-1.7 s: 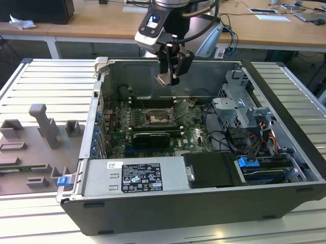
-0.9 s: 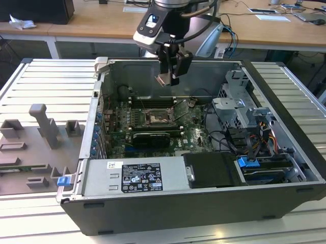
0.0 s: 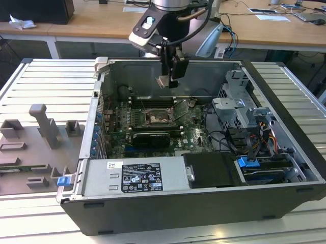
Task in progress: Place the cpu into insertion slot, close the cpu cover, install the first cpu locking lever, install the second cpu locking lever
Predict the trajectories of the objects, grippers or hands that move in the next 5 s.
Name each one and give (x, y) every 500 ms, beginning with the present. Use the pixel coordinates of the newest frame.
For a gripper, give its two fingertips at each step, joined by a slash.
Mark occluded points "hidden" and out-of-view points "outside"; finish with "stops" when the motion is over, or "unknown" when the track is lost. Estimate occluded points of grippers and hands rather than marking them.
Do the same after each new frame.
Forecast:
square silver CPU: (166, 81) (166, 83) (166, 84) (166, 87) (166, 88) (166, 89) (166, 90) (166, 91) stops
gripper: (172, 89)/(166, 78) (172, 90)/(166, 79) (172, 92)/(166, 81) (172, 94)/(166, 83) (171, 95)/(166, 85) (171, 97)/(166, 86) (171, 97)/(166, 87) (171, 98)/(166, 88) stops

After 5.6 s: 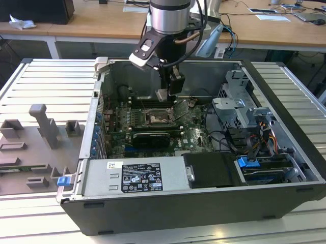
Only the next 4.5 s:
square silver CPU: (165, 95) (165, 97) (165, 99) (165, 101) (164, 102) (164, 103) (164, 104) stops
gripper: (171, 102)/(165, 91) (170, 104)/(165, 94) (170, 107)/(164, 97) (169, 108)/(164, 98) (169, 109)/(164, 98) (169, 110)/(164, 100) (169, 111)/(164, 100) (169, 111)/(164, 101) stops

